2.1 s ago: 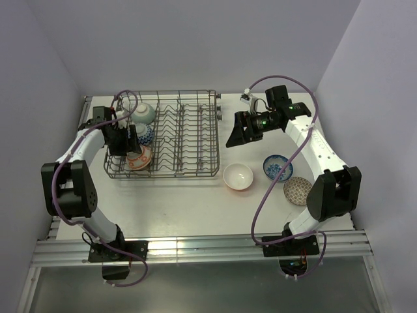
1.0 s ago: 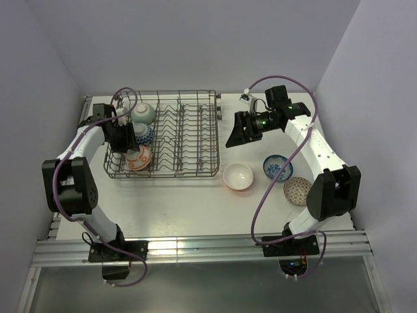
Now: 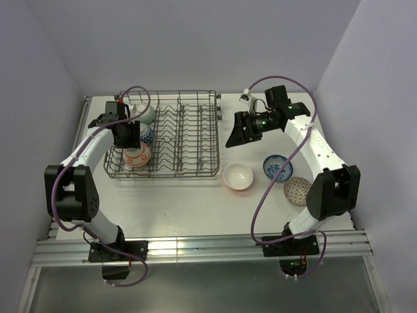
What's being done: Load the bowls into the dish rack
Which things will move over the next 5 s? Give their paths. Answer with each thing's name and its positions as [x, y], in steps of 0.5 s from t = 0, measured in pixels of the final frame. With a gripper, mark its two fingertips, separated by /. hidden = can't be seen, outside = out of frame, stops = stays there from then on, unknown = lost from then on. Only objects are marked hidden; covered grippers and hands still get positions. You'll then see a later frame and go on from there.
brown patterned bowl: [298, 191] [298, 191] [298, 191] [298, 191] [298, 191] [298, 191] [298, 191] [301, 192] [314, 170] [266, 131] [234, 121]
robot's left gripper: [128, 147]/[140, 147] [128, 149]/[140, 149] [125, 147]/[144, 148] [132, 118]/[153, 125] [152, 135]/[168, 145] [155, 138]/[169, 148] [155, 138]/[170, 148] [155, 138]/[170, 148] [154, 136]/[170, 144] [146, 119]/[161, 121] [180, 123]/[189, 122]
robot's right gripper: [226, 145]/[237, 143] [226, 146]/[237, 143] [228, 148]/[239, 145] [266, 154]/[280, 150] [290, 162]/[303, 159] [291, 178]/[302, 172] [297, 195]/[303, 189] [303, 189]/[303, 189] [322, 167]/[323, 166] [269, 127]/[269, 126] [233, 120]/[233, 120]

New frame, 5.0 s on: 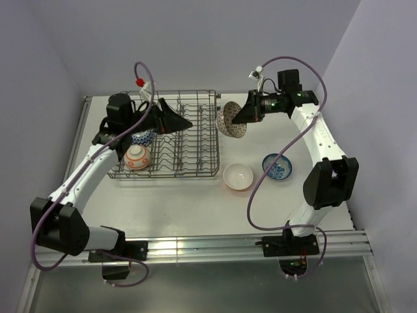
brown patterned bowl: [231, 120] [222, 124] [221, 126] [218, 127] [218, 128] [209, 125] [194, 117] [186, 107] hidden hidden hidden
robot's left gripper: [182, 124]/[191, 123] [202, 127]/[208, 124] [205, 130]/[213, 125] [207, 131]/[214, 124] [207, 130]/[213, 125] [200, 131]/[207, 125] [185, 114]/[198, 112] [183, 102]/[196, 109] [189, 102]/[198, 114] [191, 100]/[196, 115] [192, 105]/[195, 120]
robot's right gripper: [232, 121]/[232, 121] [222, 128]/[223, 128] [222, 129]/[222, 129] [220, 130]/[220, 130] [220, 129]/[220, 129] [216, 129]/[222, 129] [222, 126]/[233, 127] [237, 123]/[248, 125] [239, 127]/[250, 129] [244, 129]/[255, 131] [246, 132]/[256, 134]

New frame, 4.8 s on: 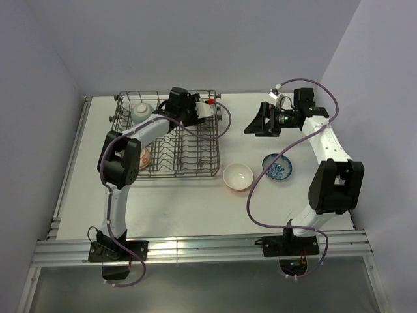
blue floral bowl: [277, 167] [277, 167] [277, 167] [277, 167] [277, 167] [277, 167] [277, 167] [277, 167] [277, 167] [276, 167] [276, 152]
robot's left gripper: [192, 102]/[196, 117] [193, 105]/[195, 120] [194, 103]/[197, 122] [198, 108]/[199, 128] [199, 103]/[201, 123] [197, 97]/[201, 117] [183, 74]/[200, 94] [164, 106]/[183, 115] [163, 130]/[180, 138] [168, 136]/[182, 143] [171, 137]/[186, 144]
robot's right gripper: [245, 131]/[255, 134] [247, 132]/[257, 136] [248, 133]/[258, 136] [248, 134]/[258, 137] [249, 135]/[259, 138] [251, 137]/[262, 139] [271, 146]/[286, 145] [282, 156]/[300, 156] [283, 166]/[294, 168] [281, 173]/[286, 173] [284, 165]/[285, 165]

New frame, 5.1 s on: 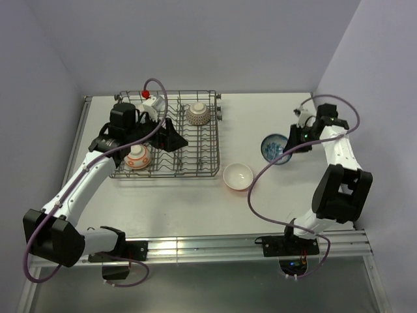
blue floral bowl: [276, 149] [248, 143] [233, 149] [230, 152] [229, 150] [223, 146] [204, 134] [192, 125] hidden hidden hidden
robot's left gripper: [174, 136]/[188, 142] [188, 135]/[197, 139] [207, 151]/[213, 150] [218, 157]/[224, 155] [219, 156]/[224, 154] [212, 150]/[218, 146] [195, 139]/[205, 137] [183, 125]/[196, 130] [182, 118]/[192, 130] [188, 118]/[197, 130] [189, 115]/[197, 128]
robot's right gripper: [284, 152]/[285, 152] [250, 136]/[251, 136] [232, 148]/[233, 147] [230, 149]/[230, 149] [230, 149]/[231, 149] [228, 151]/[233, 147] [233, 147]/[240, 142] [245, 142]/[254, 139] [246, 145]/[254, 142] [249, 146]/[258, 144] [249, 148]/[258, 146]

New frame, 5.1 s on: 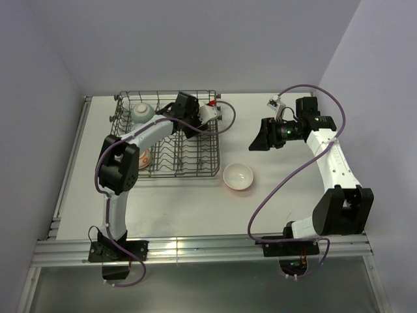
orange bowl with white interior: [238, 177] [238, 177] [238, 177] [238, 177] [238, 177] [238, 177] [238, 177] [238, 177] [238, 176] [242, 167] [239, 155]
robot's left gripper: [189, 118]/[196, 132] [193, 121]/[196, 136] [195, 122]/[197, 137] [195, 122]/[197, 141] [197, 126]/[198, 145] [197, 123]/[200, 142] [185, 101]/[199, 120] [161, 123]/[179, 134] [161, 132]/[177, 142] [168, 137]/[182, 148] [197, 154]/[206, 161]
robot's right gripper: [249, 148]/[258, 146] [249, 149]/[258, 146] [249, 150]/[258, 148] [249, 152]/[259, 150] [250, 153]/[259, 151] [251, 153]/[260, 151] [254, 160]/[263, 158] [246, 174]/[254, 172] [248, 175]/[250, 174] [255, 171]/[255, 171] [248, 150]/[248, 150]

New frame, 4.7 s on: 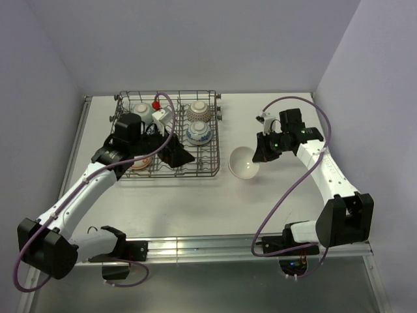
orange bowl with white interior: [244, 163] [234, 150] [229, 147] [227, 149] [226, 150] [224, 150] [205, 143] [192, 142] [192, 148] [194, 151] [195, 152]
robot's left gripper: [184, 147]/[195, 158] [204, 155]/[213, 159] [213, 156]/[221, 155] [215, 155]/[222, 151] [216, 154]/[222, 151] [215, 154]/[221, 151] [195, 148]/[205, 145] [179, 145]/[194, 148] [182, 146]/[197, 152] [183, 148]/[198, 155] [185, 148]/[199, 156]
robot's right gripper: [254, 160]/[254, 160] [244, 148]/[244, 148] [237, 145]/[237, 145] [234, 147]/[234, 147] [233, 148]/[233, 148] [231, 149]/[233, 148] [228, 148]/[238, 144] [240, 143]/[251, 140] [243, 144]/[254, 140] [246, 144]/[257, 141] [247, 144]/[258, 141]

